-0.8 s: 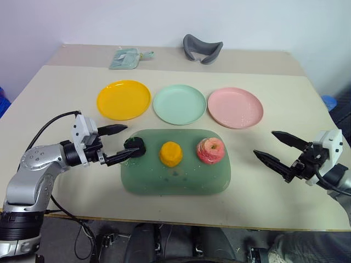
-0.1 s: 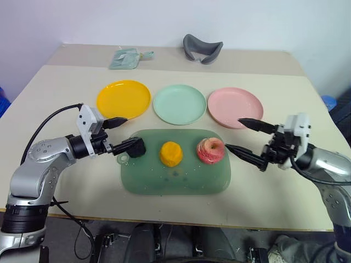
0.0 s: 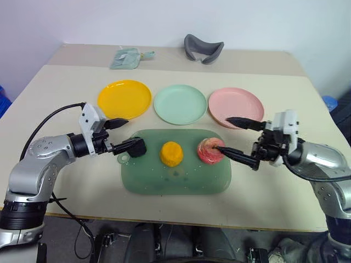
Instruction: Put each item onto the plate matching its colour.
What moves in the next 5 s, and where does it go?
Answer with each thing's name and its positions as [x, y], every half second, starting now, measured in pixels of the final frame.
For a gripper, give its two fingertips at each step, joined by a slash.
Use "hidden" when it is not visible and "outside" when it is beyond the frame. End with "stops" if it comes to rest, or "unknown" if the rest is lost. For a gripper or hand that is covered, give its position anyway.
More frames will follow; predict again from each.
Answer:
dark green clay lump: [135, 147] [135, 147] [151, 124] [167, 100] [173, 94] [173, 96] [179, 97] [182, 98] stops
yellow clay lump: [171, 154] [171, 154] [171, 154] [171, 154] [171, 154] [171, 154] [171, 154] [173, 154] [174, 151] [174, 144] [174, 137]
left gripper: [129, 121]/[141, 139] [133, 134]/[146, 151] [151, 113]/[160, 126] [168, 92]/[173, 101] [174, 88]/[178, 95] [175, 90]/[179, 96] [169, 91]/[184, 96] [162, 109]/[173, 125] [159, 122]/[165, 143] [163, 125]/[170, 142] [168, 127]/[174, 142]
right gripper: [225, 119]/[214, 147] [205, 126]/[200, 155] [210, 116]/[201, 142] [215, 105]/[201, 130] [224, 100]/[206, 118] [238, 105]/[217, 121] [244, 109]/[223, 126] [245, 128]/[226, 147] [247, 144]/[231, 168] [244, 147]/[230, 174] [242, 150]/[229, 179]

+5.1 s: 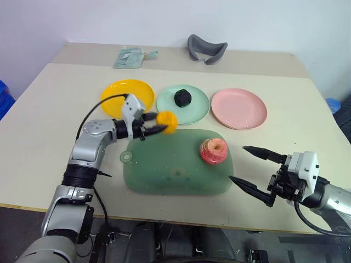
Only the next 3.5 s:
yellow clay lump: [167, 122] [148, 107] [128, 91] [127, 91] [126, 91] [126, 91] [124, 91] [123, 91]
pinkish red apple: [214, 151] [214, 151] [214, 151] [214, 151] [213, 150] [214, 140] [226, 112] [231, 102]
left gripper: [159, 115]/[168, 126] [137, 100]/[149, 104] [114, 85]/[131, 82] [123, 92]/[140, 98] [138, 105]/[150, 122] [150, 118]/[157, 145] [150, 112]/[161, 136] [149, 108]/[163, 130]
right gripper: [242, 147]/[228, 176] [239, 142]/[225, 169] [235, 138]/[221, 163] [228, 137]/[215, 158] [219, 136]/[208, 153] [213, 125]/[203, 140] [228, 99]/[215, 109] [236, 88]/[218, 98]

